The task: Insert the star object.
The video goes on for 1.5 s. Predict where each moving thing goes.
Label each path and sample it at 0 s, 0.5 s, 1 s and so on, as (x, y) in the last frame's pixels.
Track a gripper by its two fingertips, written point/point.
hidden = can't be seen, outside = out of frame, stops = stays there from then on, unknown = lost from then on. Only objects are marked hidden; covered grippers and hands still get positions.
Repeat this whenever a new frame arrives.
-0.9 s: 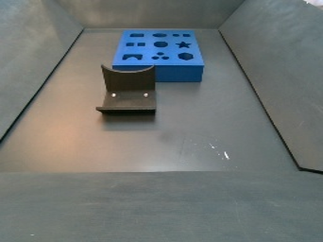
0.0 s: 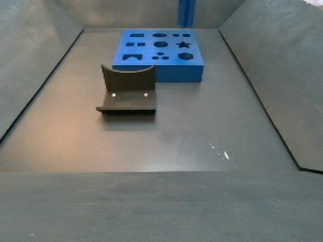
blue star peg: (187, 5) (185, 23) (184, 26) (183, 35)
gripper: outside (177, 17)/(195, 18) (175, 21)/(194, 22) (174, 30)/(192, 31)

